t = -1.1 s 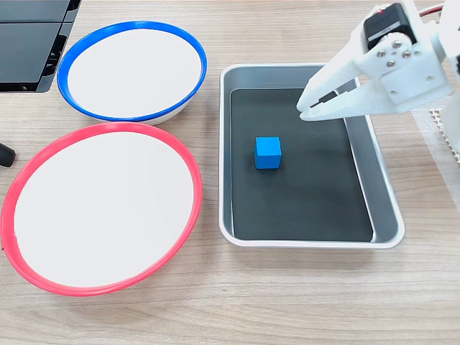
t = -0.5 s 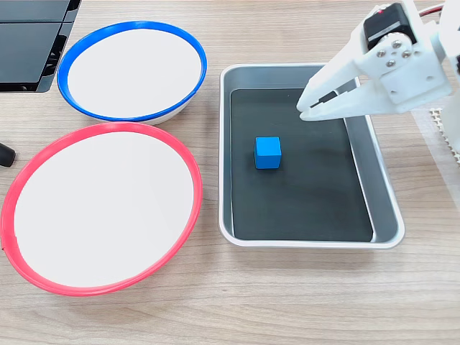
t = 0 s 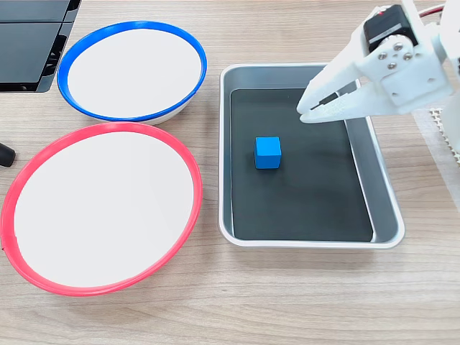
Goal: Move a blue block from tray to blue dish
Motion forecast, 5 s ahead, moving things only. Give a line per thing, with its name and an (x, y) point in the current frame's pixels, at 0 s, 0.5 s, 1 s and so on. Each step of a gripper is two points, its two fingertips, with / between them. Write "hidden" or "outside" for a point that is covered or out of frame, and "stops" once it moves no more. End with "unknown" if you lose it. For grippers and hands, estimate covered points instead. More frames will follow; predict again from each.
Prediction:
blue block: (267, 152) (267, 152) (267, 152) (267, 152) (267, 126) (267, 94) hidden (136, 95) (130, 93) (124, 91) (124, 91)
white robot gripper: (299, 111)/(302, 119) (290, 38)/(293, 45) (280, 83)/(280, 114) (268, 133)/(269, 164) (266, 119)/(265, 142) (265, 88)/(262, 111) outside (140, 76)/(119, 90) outside outside outside

